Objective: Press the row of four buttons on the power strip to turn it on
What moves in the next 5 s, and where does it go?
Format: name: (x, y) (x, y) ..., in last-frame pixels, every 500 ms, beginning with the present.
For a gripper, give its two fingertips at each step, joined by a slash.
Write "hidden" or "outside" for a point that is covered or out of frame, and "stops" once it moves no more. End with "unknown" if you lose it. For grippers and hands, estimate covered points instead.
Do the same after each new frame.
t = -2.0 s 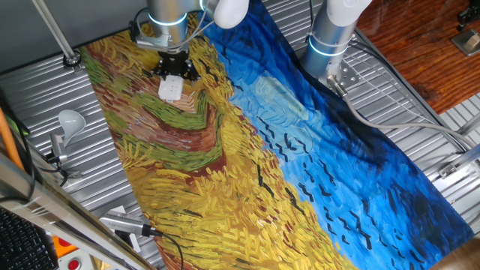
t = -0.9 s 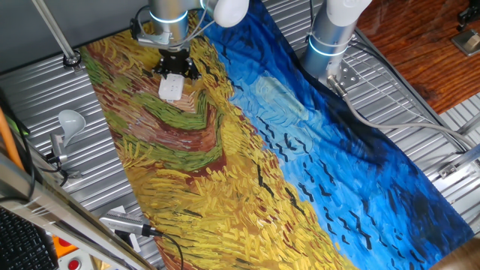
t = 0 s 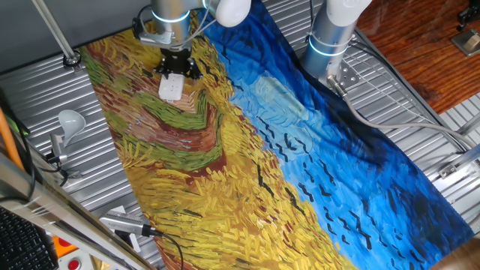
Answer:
black robot gripper: (178, 73)/(181, 74) (178, 74)/(181, 75) (177, 70)/(180, 70) (172, 61)/(175, 62) (171, 63)/(175, 64) (173, 73)/(177, 73) (175, 82)/(179, 83) stops

